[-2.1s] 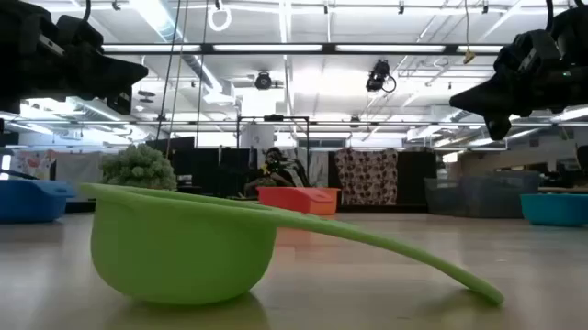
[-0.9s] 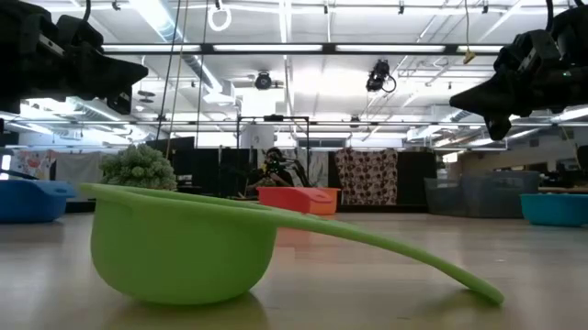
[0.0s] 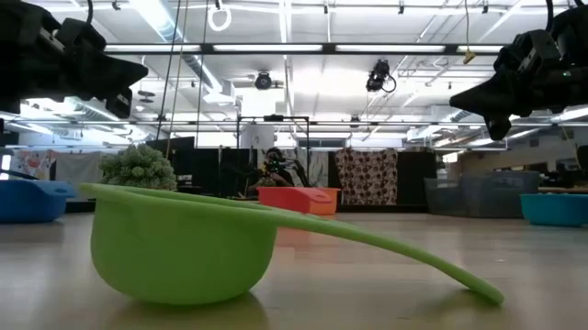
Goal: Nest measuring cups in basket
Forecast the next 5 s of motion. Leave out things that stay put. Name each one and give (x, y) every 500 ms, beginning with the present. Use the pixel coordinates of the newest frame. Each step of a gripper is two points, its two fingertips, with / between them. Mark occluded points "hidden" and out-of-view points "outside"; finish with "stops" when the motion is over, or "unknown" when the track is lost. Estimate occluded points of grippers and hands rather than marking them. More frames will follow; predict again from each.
orange measuring cup: (316, 202) (316, 202) (316, 202) (316, 202) (316, 202) (316, 202) (316, 202) (316, 202) (309, 202) (291, 201) (273, 201)
robot's left gripper: (150, 76)/(148, 74) (146, 63)/(144, 60) outside (207, 17)/(207, 17) (283, 38)/(284, 36) (299, 98)/(300, 96) (309, 149)/(308, 149) (314, 175)/(312, 176) (313, 188)/(312, 189) (309, 196)/(308, 197) (286, 198)/(286, 198)

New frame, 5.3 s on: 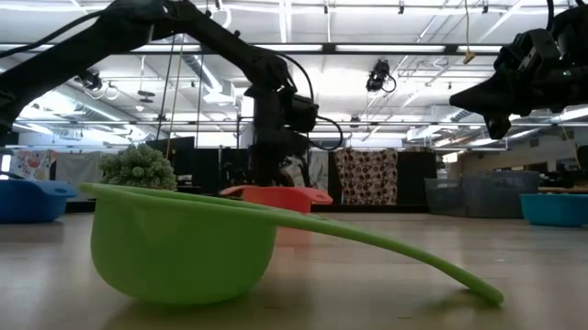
robot's left gripper: (260, 197)/(261, 197) (256, 201)/(257, 200) (246, 194)/(247, 191) (257, 140)/(260, 136) (254, 37)/(258, 28) outside outside outside (30, 84)/(39, 75) (3, 124)/(8, 115) (11, 140)/(4, 135)
robot's right gripper: (449, 103)/(448, 105) (449, 103)/(448, 105) (449, 103)/(448, 105) (449, 103)/(448, 105) (448, 101)/(448, 103) (446, 83)/(446, 85) (449, 56)/(449, 58) outside outside outside outside

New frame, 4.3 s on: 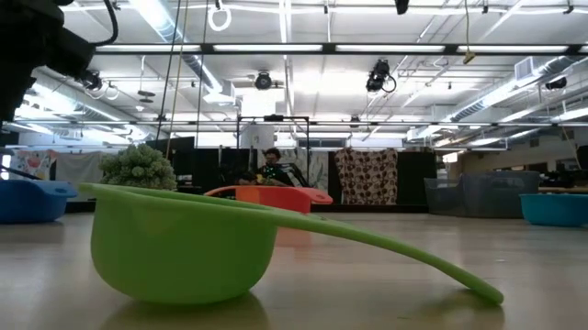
blue measuring cup: (28, 201) (28, 201) (28, 201) (28, 201) (55, 184) (100, 156) (145, 127) (187, 141) (228, 156) (260, 171) (256, 191)
robot's left gripper: (5, 121)/(11, 112) (20, 132)/(14, 125) (15, 156)/(7, 152) (3, 174)/outside (23, 193)/(7, 197) (33, 193)/(30, 194) (141, 126)/(139, 126) (241, 96)/(240, 96) (260, 150)/(259, 150) (262, 173)/(262, 173) (259, 185)/(257, 185)
robot's right gripper: outside outside outside outside outside outside outside outside stops

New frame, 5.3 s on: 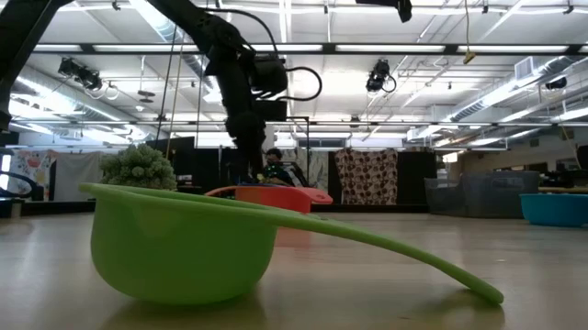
orange measuring cup: (254, 201) (254, 201) (254, 201) (254, 201) (256, 201) (268, 201) (275, 201) stops
blue measuring cup: (257, 196) (257, 196) (257, 196) (257, 196) (259, 196) (269, 196) (276, 196) stops
robot's left gripper: (260, 173)/(259, 173) (211, 156)/(213, 154) (209, 180)/(211, 178) (207, 189)/(210, 188) (213, 197)/(216, 195) (236, 198)/(238, 195) (254, 196)/(257, 193) (232, 199)/(235, 197) (231, 199)/(234, 197) (231, 199)/(233, 197) (232, 174)/(235, 171)
robot's right gripper: outside/(354, 1) (338, 60)/(339, 62) (325, 136)/(326, 137) (314, 177)/(315, 178) (303, 192)/(305, 193) (293, 188)/(294, 189) (286, 183)/(287, 184) (291, 177)/(292, 179) (303, 168)/(305, 175) (319, 93)/(319, 94) (385, 105)/(385, 106)

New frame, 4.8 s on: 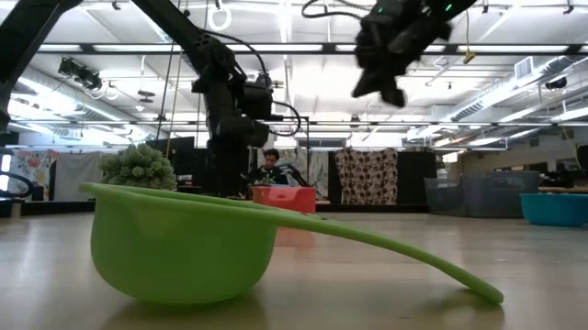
robot's left gripper: (231, 190)/(234, 187) (230, 152)/(232, 148) (223, 134)/(224, 130) (220, 133)/(222, 129) stops
robot's right gripper: (354, 96)/(355, 96) (375, 102)/(376, 104) (367, 128)/(372, 134) (315, 146)/(321, 154) (312, 162)/(318, 168) (310, 161)/(317, 168) (306, 173)/(314, 179) (307, 177)/(314, 183) (307, 178)/(315, 183) (305, 177)/(313, 182) (310, 190)/(318, 195)

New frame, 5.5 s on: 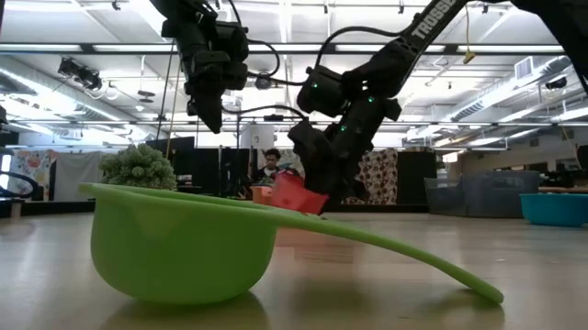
red measuring cup: (299, 196) (294, 192) (282, 131) (286, 134) (284, 150) (283, 164) (285, 172) (285, 172) (288, 164) (293, 157) (291, 162)
robot's left gripper: (216, 134)/(218, 129) (216, 134)/(218, 129) (205, 132)/(206, 128) (199, 114)/(200, 110) (209, 111)/(212, 107) (216, 116)/(219, 112) stops
robot's right gripper: (304, 219)/(311, 224) (300, 211)/(301, 211) (287, 149)/(287, 150) (288, 146)/(289, 147) (285, 163)/(285, 164) (284, 175)/(284, 175) (286, 186)/(287, 186) (285, 184)/(288, 186) (284, 162)/(287, 164) (295, 167)/(296, 168) (293, 168)/(295, 170)

